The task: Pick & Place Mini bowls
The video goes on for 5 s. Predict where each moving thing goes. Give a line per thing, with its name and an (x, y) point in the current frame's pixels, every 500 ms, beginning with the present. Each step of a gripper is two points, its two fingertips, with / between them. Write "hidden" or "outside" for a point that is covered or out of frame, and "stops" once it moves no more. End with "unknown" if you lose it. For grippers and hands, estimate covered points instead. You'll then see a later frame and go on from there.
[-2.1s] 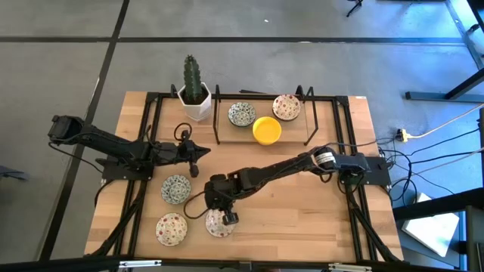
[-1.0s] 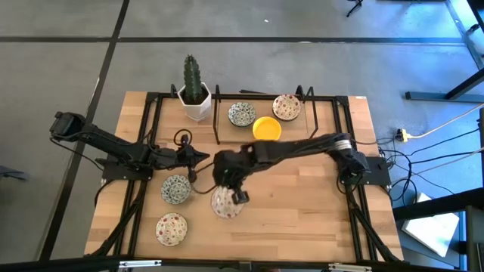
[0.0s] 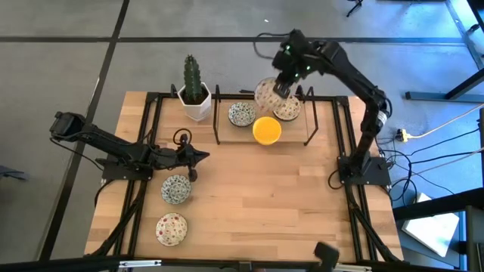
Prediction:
red floral mini bowl: (271, 94) (278, 99) (284, 103) (285, 106) stops
robot's right gripper: (276, 82)/(276, 81) (284, 85)/(284, 85) (291, 91)/(291, 91) (292, 95)/(292, 95) (292, 99)/(294, 97) (290, 93)/(294, 89) (268, 80)/(269, 74) (300, 150)/(300, 149) (290, 154)/(290, 154) (274, 160)/(274, 159) (274, 160)/(273, 159)

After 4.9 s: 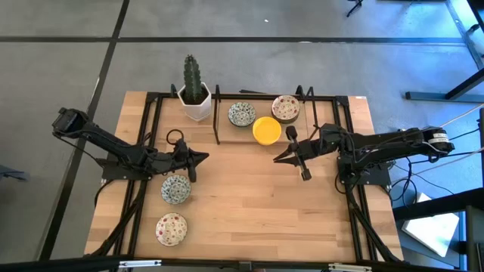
robot's left gripper: (209, 154)/(209, 155) (208, 154)/(208, 154) (212, 170)/(212, 170) (218, 186)/(218, 186) (204, 200)/(204, 200) (203, 168)/(203, 168) (192, 155)/(192, 156) (173, 158)/(177, 164) (162, 164)/(168, 175) (167, 169)/(170, 181) (171, 169)/(173, 181)
robot's right gripper: (274, 160)/(273, 159) (274, 160)/(273, 159) (274, 161)/(274, 159) (273, 153)/(273, 151) (279, 166)/(278, 165) (291, 165)/(290, 164) (274, 160)/(273, 159) (278, 165)/(278, 164) stops

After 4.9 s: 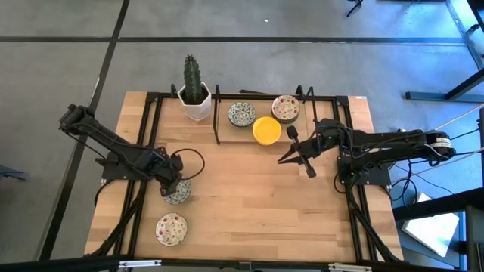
blue patterned mini bowl: (175, 190) (175, 190) (176, 187) (188, 179) (212, 151) (237, 118) (246, 108) (243, 112) stops
robot's left gripper: (170, 169)/(174, 180) (172, 170)/(174, 182) (176, 172)/(177, 181) (181, 170)/(181, 171) (213, 131)/(213, 131) (234, 104)/(234, 104) (244, 96)/(244, 96) (242, 99)/(242, 100) (240, 103)/(240, 103) (241, 103)/(241, 105) (239, 93)/(238, 102)

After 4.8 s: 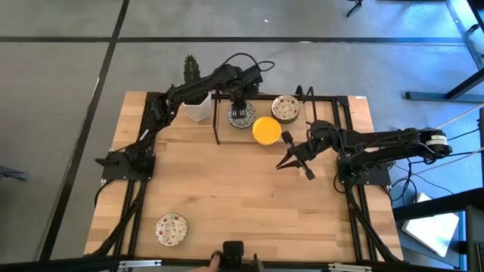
robot's left gripper: (240, 100)/(241, 107) (245, 89)/(245, 97) (248, 98)/(248, 98) (245, 100)/(245, 100) (245, 86)/(246, 86) (197, 128)/(197, 128) (192, 151)/(192, 151) (180, 175)/(180, 176) (170, 189)/(171, 192) (169, 208)/(170, 218) (166, 210)/(167, 220)

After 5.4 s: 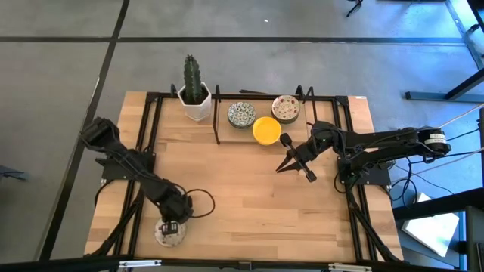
red floral mini bowl: (170, 230) (202, 203) (217, 198) (223, 198) (227, 194) stops
robot's left gripper: (173, 217)/(173, 218) (202, 196)/(202, 196) (219, 188)/(219, 188) (228, 185)/(228, 189) (228, 176)/(227, 183) (205, 155)/(205, 157) (193, 144)/(193, 144) stops
robot's right gripper: (277, 171)/(276, 170) (277, 171)/(276, 169) (277, 171)/(276, 169) (277, 171)/(276, 170) (276, 174)/(275, 172) (277, 176)/(276, 175) (274, 171)/(273, 170) (261, 166)/(261, 165) (241, 182)/(241, 180) (229, 190)/(227, 180) (231, 185)/(231, 174)

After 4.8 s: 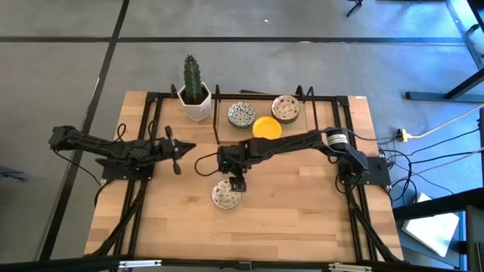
red floral mini bowl: (226, 194) (226, 194) (228, 196) (235, 189) (255, 145) (277, 108) (283, 106) stops
robot's right gripper: (230, 183)/(229, 172) (232, 190)/(231, 179) (230, 188)/(229, 184) (229, 186)/(229, 185) (256, 128)/(256, 127) (283, 92)/(283, 91) (288, 98)/(289, 97) (291, 99)/(291, 99) (291, 100)/(292, 98) (289, 91)/(293, 86) (276, 85)/(276, 85)

